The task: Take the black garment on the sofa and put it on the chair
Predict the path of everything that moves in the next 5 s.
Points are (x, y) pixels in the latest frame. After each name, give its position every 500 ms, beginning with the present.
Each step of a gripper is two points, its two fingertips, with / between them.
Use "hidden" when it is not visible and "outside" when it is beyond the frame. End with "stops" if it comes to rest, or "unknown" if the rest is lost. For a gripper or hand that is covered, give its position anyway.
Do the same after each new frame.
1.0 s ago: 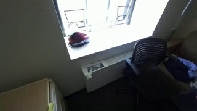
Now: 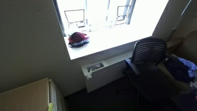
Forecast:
robot gripper: outside outside outside outside outside (182, 59)/(187, 64) (179, 61)/(183, 66) (176, 64)/(181, 69) (176, 66)/(179, 69) (177, 66)/(178, 68) (180, 55)/(181, 57)

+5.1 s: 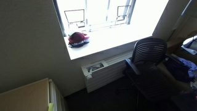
black garment: (180, 70) (180, 70) (180, 70) (180, 70) (180, 70) (179, 69) (177, 63) (178, 47) (172, 32) (173, 20) (180, 15)
light blue garment: (189, 66) (189, 66) (189, 66) (189, 66) (189, 66) (189, 66) (189, 66) (183, 66) (176, 64) (172, 64) (171, 64)
robot gripper: (180, 54)/(182, 55) (176, 61)/(181, 66) (175, 65)/(180, 70) (176, 67)/(180, 70) (177, 68)/(178, 69) (177, 65)/(178, 66) (179, 49)/(180, 50) (185, 27)/(186, 28) (184, 9)/(185, 10) outside outside

